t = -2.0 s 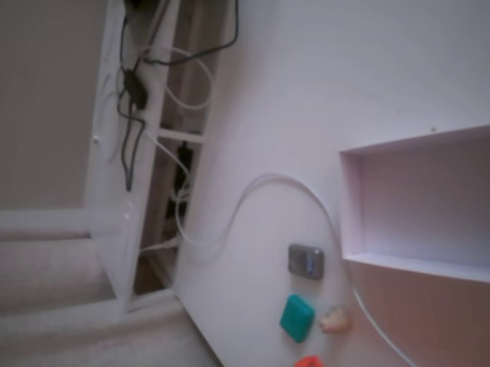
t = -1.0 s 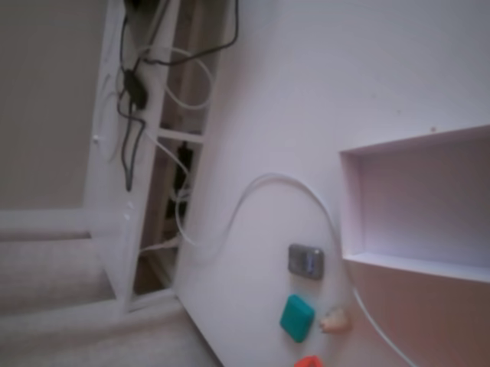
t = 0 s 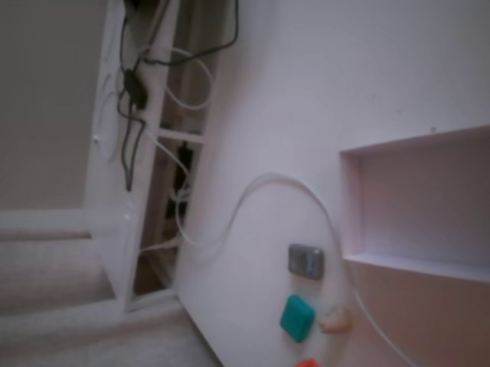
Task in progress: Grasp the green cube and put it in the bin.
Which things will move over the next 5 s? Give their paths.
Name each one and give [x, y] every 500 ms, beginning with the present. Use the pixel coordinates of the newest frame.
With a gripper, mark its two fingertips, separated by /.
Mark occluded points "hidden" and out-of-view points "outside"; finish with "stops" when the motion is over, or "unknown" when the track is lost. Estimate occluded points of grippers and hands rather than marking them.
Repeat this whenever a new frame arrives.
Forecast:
green plastic case: [297, 318] [297, 318] [297, 318] [297, 318] [297, 318] [297, 318] [297, 318] [298, 318] [302, 322] [346, 270] [391, 218]
orange gripper: outside [166, 361]/[208, 356] [174, 354]/[210, 360] [221, 332]/[256, 346] [247, 325]/[281, 344] [273, 319]/[306, 342] [278, 309]/[316, 330] [284, 306]/[319, 323] [289, 309]/[316, 325] [326, 254]/[362, 279] [364, 199]/[409, 233]

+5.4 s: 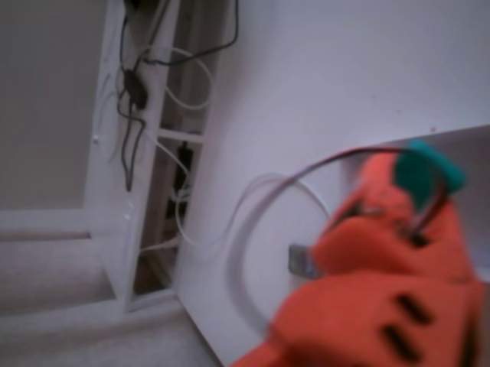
green plastic case: [426, 176] [440, 191] [393, 175] [381, 171] stops
orange gripper: [394, 155]/[446, 196] [410, 168]/[459, 209] [384, 160]/[450, 208] outside outside outside outside outside outside outside outside

